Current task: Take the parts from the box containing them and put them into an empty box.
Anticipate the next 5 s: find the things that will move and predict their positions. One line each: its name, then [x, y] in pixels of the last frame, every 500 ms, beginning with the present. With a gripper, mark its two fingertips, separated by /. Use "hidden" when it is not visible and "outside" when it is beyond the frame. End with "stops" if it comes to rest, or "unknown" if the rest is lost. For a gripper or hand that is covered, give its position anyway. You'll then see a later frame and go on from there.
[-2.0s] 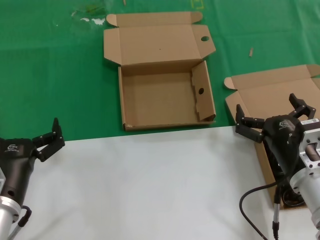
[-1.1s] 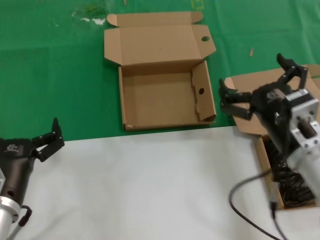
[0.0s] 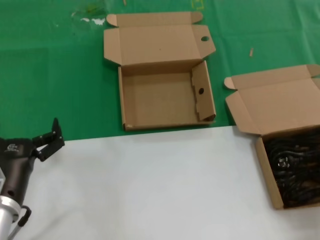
bundled black power cord: [301, 158] [301, 158] [301, 158] [301, 155] [301, 149] [302, 137] [259, 105] [185, 83] [170, 83] [170, 85] [164, 85]
right gripper: outside [310, 163]/[309, 118] [308, 163]/[306, 118] [304, 162]/[302, 124] [304, 151]/[302, 135] [309, 139]/[308, 129] [258, 106]/[259, 97] [185, 83]/[186, 75] [169, 82]/[170, 74] [170, 86]/[171, 67] [174, 94]/[172, 61]

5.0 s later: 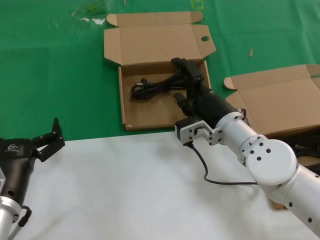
right gripper: [174, 94]/[172, 61] [176, 97]/[174, 60] [177, 101]/[175, 58] [177, 101]/[175, 58] [176, 102]/[178, 59] [175, 104]/[184, 60] [177, 106]/[196, 63] [185, 106]/[218, 68] [205, 105]/[246, 78] [225, 105]/[274, 88] [238, 104]/[291, 94]

